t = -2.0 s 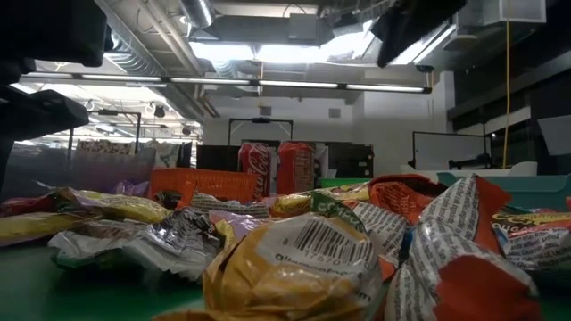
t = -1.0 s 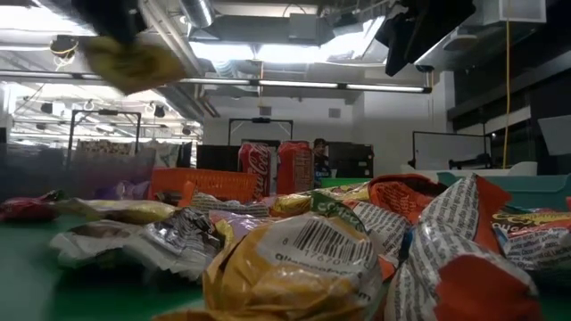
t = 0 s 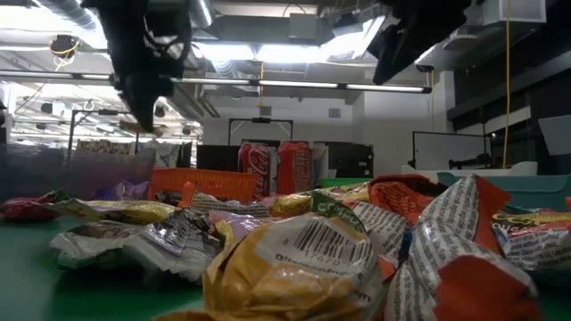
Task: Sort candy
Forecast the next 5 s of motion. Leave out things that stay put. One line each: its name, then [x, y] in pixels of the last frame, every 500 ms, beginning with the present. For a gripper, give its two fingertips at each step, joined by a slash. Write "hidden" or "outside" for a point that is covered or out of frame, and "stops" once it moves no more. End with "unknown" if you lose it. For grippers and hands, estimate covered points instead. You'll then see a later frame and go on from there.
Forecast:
small yellow candy: hidden hidden hidden hidden hidden hidden [327, 146] [258, 94] [229, 62] [198, 69] [182, 99]
robot's left gripper: [149, 129]/[149, 129] [149, 136]/[154, 139] [167, 134]/[173, 135] [169, 133]/[174, 135] [180, 128]/[184, 129] [203, 107]/[206, 105] [195, 78]/[196, 70] [168, 54]/[167, 39] [162, 41]/[161, 23] [166, 40]/[165, 23] [171, 35]/[170, 16]
robot's right gripper: [393, 65]/[376, 80] [371, 104]/[353, 118] [340, 179]/[329, 180] [329, 219]/[319, 215] [327, 218]/[324, 217] [331, 200]/[331, 200] [319, 140]/[318, 140] [255, 86]/[255, 86] [227, 51]/[227, 51] [197, 56]/[197, 56] [185, 95]/[186, 95]

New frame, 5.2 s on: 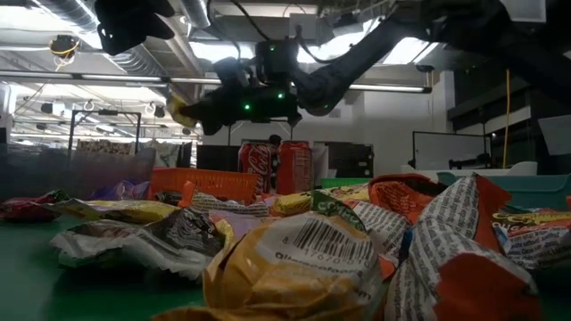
small yellow candy: [180, 111] [176, 112] [175, 113] [175, 114] [173, 111] [170, 106] [164, 110] [152, 118] [137, 124] hidden hidden
robot's left gripper: [172, 35]/[171, 17] [184, 55]/[190, 44] [145, 91]/[155, 87] [160, 94]/[169, 91] [159, 99]/[168, 96] [167, 98]/[175, 95] [170, 97]/[170, 97] [151, 107]/[151, 107] [142, 110]/[142, 110] [141, 112]/[147, 113] [166, 103]/[171, 96]
robot's right gripper: [183, 100]/[183, 99] [180, 101]/[180, 101] [180, 105]/[180, 105] [180, 105]/[180, 105] [178, 102]/[178, 102] [172, 96]/[172, 96] [172, 97]/[173, 96] [185, 86]/[191, 86] [237, 72]/[236, 76] [295, 70]/[287, 78] [351, 70]/[340, 81]

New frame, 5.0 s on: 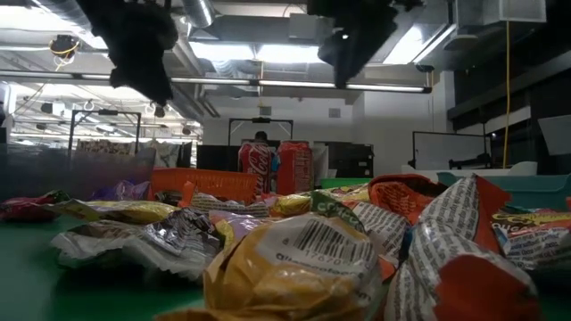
yellow candy packet: [120, 211] [120, 211] [120, 211] [126, 212] [139, 212] [155, 181] [174, 129] [175, 108] [147, 137] [125, 156] hidden
green and white candy packet: [103, 243] [103, 243] [103, 243] [98, 241] [87, 236] [80, 238] [78, 244] stops
robot's left gripper: [166, 103]/[171, 96] [162, 75]/[157, 62] [221, 65]/[209, 50] [141, 182]/[106, 178] [128, 233]/[103, 237] [117, 229]/[117, 229] [159, 128]/[159, 128] [187, 100]/[187, 100] [148, 143]/[148, 143] [147, 152]/[150, 154] [166, 149]/[170, 150]
robot's right gripper: [351, 70]/[340, 81] [402, 75]/[391, 86] [413, 83]/[403, 93] [416, 79]/[405, 90] [418, 78]/[406, 89] [434, 73]/[422, 88] [445, 75]/[432, 90] [444, 75]/[431, 90] [492, 67]/[469, 82] [563, 120]/[523, 129] [565, 196]/[526, 195]

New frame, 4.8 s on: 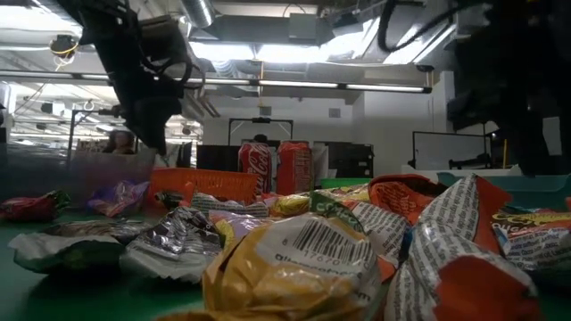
blue-green candy packet: hidden hidden hidden [525, 173] [494, 125] [468, 98] [465, 122] hidden hidden hidden hidden
robot's left gripper: [159, 151]/[164, 152] [170, 147]/[175, 148] [200, 129]/[205, 129] [222, 107]/[226, 104] [237, 78]/[240, 71] [247, 36]/[249, 25] [271, 18]/[272, 4] [304, 60]/[307, 42] [303, 148]/[304, 147] [276, 196]/[268, 204] [266, 207]/[260, 213]
robot's right gripper: [569, 172]/[529, 174] [564, 223]/[524, 218] [551, 229]/[534, 226] [547, 199]/[542, 199] [495, 95]/[492, 95] [464, 92]/[463, 92] [471, 128]/[470, 128] [471, 135]/[467, 134] [463, 137]/[457, 134] [461, 137]/[455, 136] [448, 134]/[443, 136]

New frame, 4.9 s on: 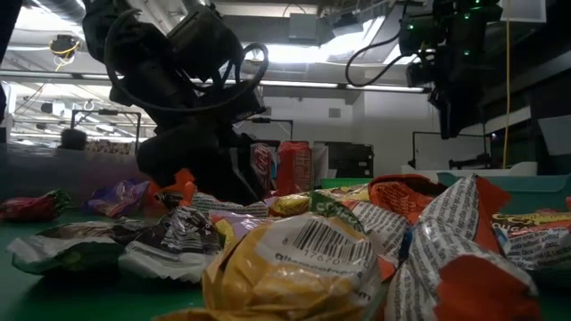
red candy packet: [275, 200] [279, 191] [302, 163] [299, 74] [215, 119] hidden hidden hidden hidden hidden hidden
small orange candy: hidden hidden hidden hidden hidden hidden hidden hidden hidden [350, 161] [274, 109]
robot's left gripper: [268, 205]/[260, 213] [263, 210]/[261, 212] [294, 179]/[294, 179] [291, 88]/[291, 88] [205, 126]/[205, 126] [203, 133]/[206, 133] [205, 133]/[210, 132] [206, 130]/[210, 129] [202, 111]/[203, 104] [181, 80]/[181, 65] [168, 43]/[164, 19]
robot's right gripper: [450, 134]/[444, 136] [446, 131]/[440, 135] [420, 112]/[415, 122] [410, 98]/[403, 111] [398, 67]/[380, 79] [414, 121]/[387, 127] [414, 202]/[385, 197] [409, 223]/[396, 221] [406, 216]/[405, 216] [354, 165]/[353, 165] [271, 108]/[270, 107]

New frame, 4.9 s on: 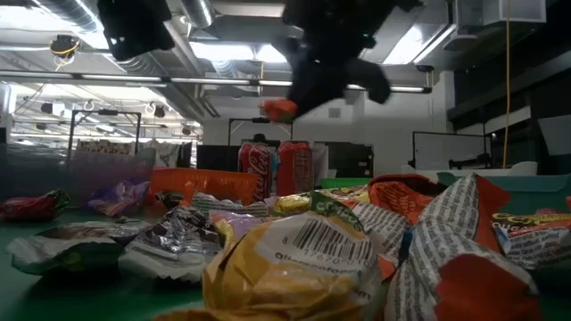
small orange candy: [279, 110] [240, 105] [210, 108] [208, 129] [208, 136] hidden hidden hidden hidden hidden hidden
dark red candy with green end: [29, 208] [29, 208] [29, 208] [29, 208] [29, 208] [29, 208] [29, 208] [27, 206] [26, 203] [41, 180] [74, 136]
robot's left gripper: [170, 45]/[166, 21] [166, 40]/[162, 16] [164, 39]/[160, 15] [132, 58]/[123, 37] [85, 94]/[77, 79] [74, 117]/[64, 106] [68, 152]/[53, 148] [62, 192]/[44, 194] [53, 211]/[42, 214] [63, 205]/[63, 206] [151, 104]/[151, 104]
robot's right gripper: [282, 114]/[282, 114] [238, 81]/[238, 81] [215, 114]/[215, 114] [216, 126]/[217, 126] [216, 131]/[218, 122] [218, 131]/[220, 122] [216, 123]/[219, 113] [234, 114]/[235, 104] [269, 119]/[267, 111] [330, 122]/[323, 120] [379, 121]/[369, 122]

